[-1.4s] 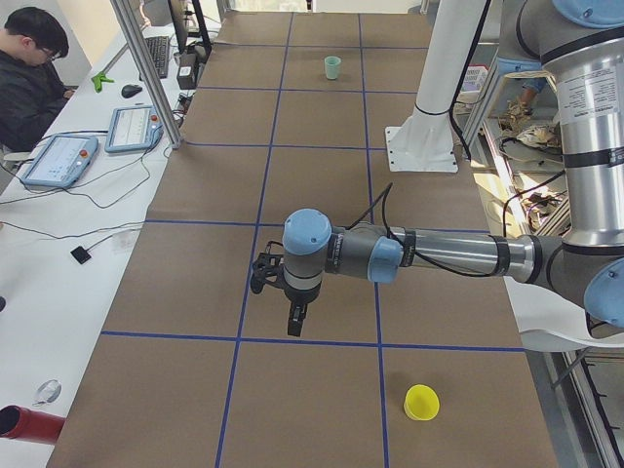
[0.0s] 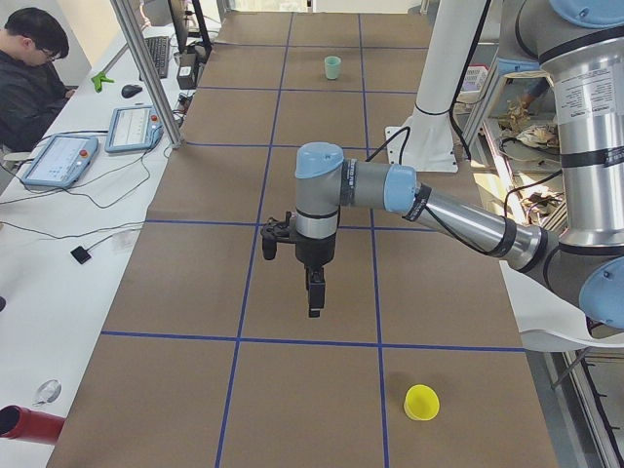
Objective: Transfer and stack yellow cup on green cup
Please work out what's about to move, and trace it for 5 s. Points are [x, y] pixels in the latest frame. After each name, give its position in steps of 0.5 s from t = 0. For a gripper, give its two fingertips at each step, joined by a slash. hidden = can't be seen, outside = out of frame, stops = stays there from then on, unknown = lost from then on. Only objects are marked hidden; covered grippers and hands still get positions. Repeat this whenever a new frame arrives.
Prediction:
yellow cup: [421, 403] [421, 403] [421, 403] [421, 403] [421, 403] [421, 403] [421, 403] [421, 403] [424, 408] [427, 414] [422, 416]
robot's left gripper: [317, 317]/[311, 290] [337, 325]/[317, 306] [364, 330]/[336, 323] [400, 337]/[367, 339] [423, 347]/[390, 355] [428, 368]/[395, 377] [425, 373]/[393, 383] [430, 387]/[398, 398] [434, 410]/[402, 422] [435, 421]/[408, 431] [449, 431]/[422, 441]

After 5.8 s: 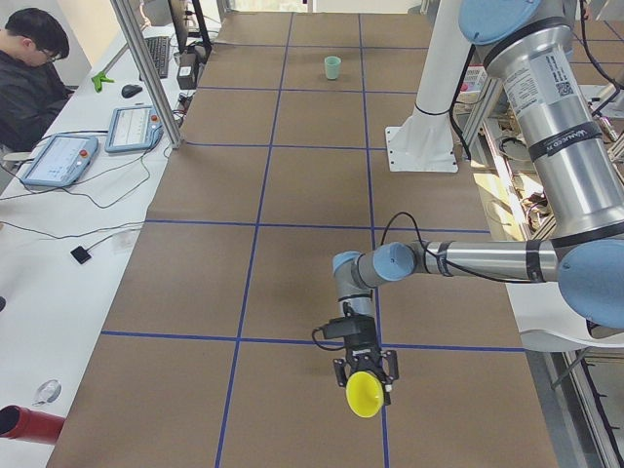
yellow cup: [365, 393] [280, 311] [223, 245] [215, 204] [248, 166] [270, 141] [292, 126] [310, 113] [314, 110] stops
robot's left gripper: [389, 407]/[361, 410] [284, 344]/[265, 340] [227, 265]/[217, 255] [218, 210]/[219, 195] [246, 172]/[254, 156] [281, 144]/[292, 130] [293, 141]/[306, 130] [303, 123]/[317, 113] [306, 119]/[320, 109] stops
robot's right gripper: [305, 5]/outside [302, 4]/outside [302, 6]/outside [301, 13]/[301, 7] [289, 29]/[289, 25] [289, 54]/[290, 51] [290, 71]/[293, 68] [297, 84]/[299, 81] [300, 90]/[302, 87] [300, 95]/[302, 91] [303, 99]/[305, 96]

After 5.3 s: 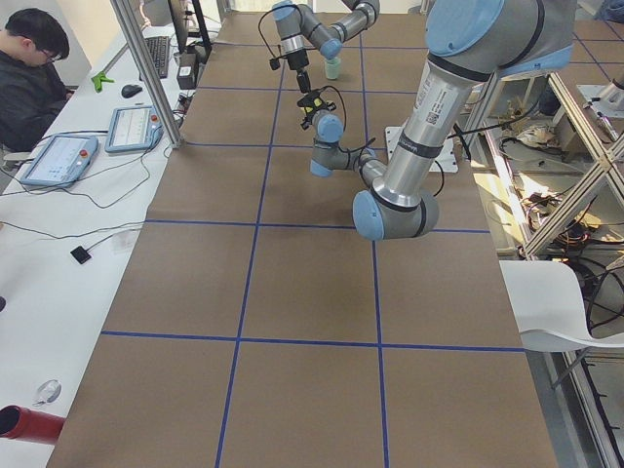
yellow cup: [316, 108] [316, 108] [316, 108] [316, 107] [316, 106] [303, 93] [288, 79] [274, 65] [291, 58] [311, 51] [330, 44]
robot's left gripper: [307, 115]/[321, 106] [307, 115]/[321, 106] [307, 115]/[320, 106] [307, 115]/[321, 106] [308, 114]/[322, 104] [305, 116]/[323, 102] [296, 121]/[314, 106] [270, 141]/[286, 125] [237, 166]/[253, 149] [219, 194]/[239, 180] [218, 203]/[238, 188]
robot's right gripper: [306, 101]/[308, 98] [310, 104]/[311, 102] [310, 105]/[311, 103] [310, 105]/[310, 104] [310, 104]/[310, 104] [306, 102]/[307, 102] [282, 90]/[283, 90] [269, 62]/[269, 62] [290, 41]/[291, 40] [314, 32]/[314, 32] [329, 36]/[329, 36]

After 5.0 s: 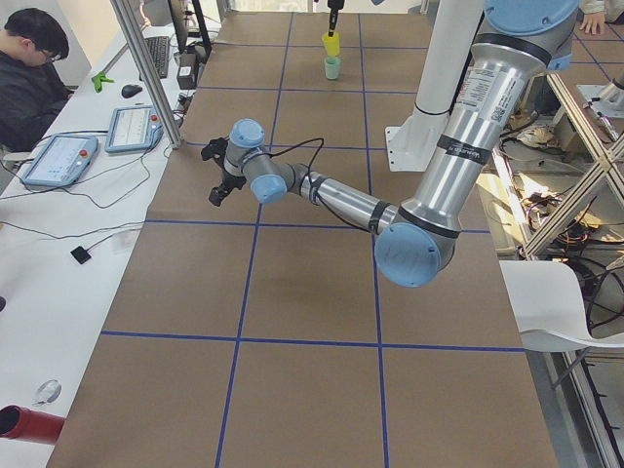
yellow cup: [331, 44] [331, 48] [331, 52] [331, 53] [331, 57] [332, 63] stops
robot's left gripper: [218, 203]/[238, 188] [218, 208]/[238, 193] [218, 209]/[238, 194] [217, 209]/[237, 194] [218, 209]/[238, 194] [217, 212]/[237, 196] [212, 226]/[232, 209] [200, 284]/[226, 264] [218, 352]/[246, 325] [247, 380]/[266, 346] [248, 360]/[262, 325]
robot's right gripper: [329, 36]/[329, 36] [331, 43]/[331, 42] [331, 44]/[331, 44] [329, 46]/[329, 46] [330, 49]/[330, 49] [329, 53]/[329, 50] [324, 48]/[323, 39] [319, 30]/[316, 21] [322, 21]/[319, 13] [322, 15]/[321, 7] [315, 13]/[316, 6]

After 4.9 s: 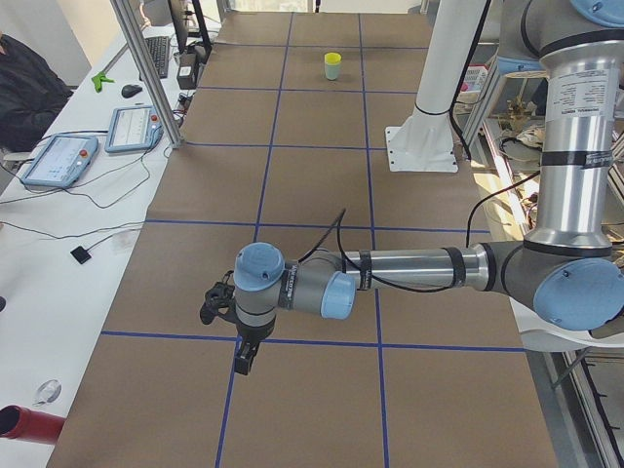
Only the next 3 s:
robot's left gripper: [246, 367]/[261, 332] [259, 340]/[269, 305] [270, 345]/[279, 309] [271, 346]/[280, 310] [269, 345]/[279, 310] stops

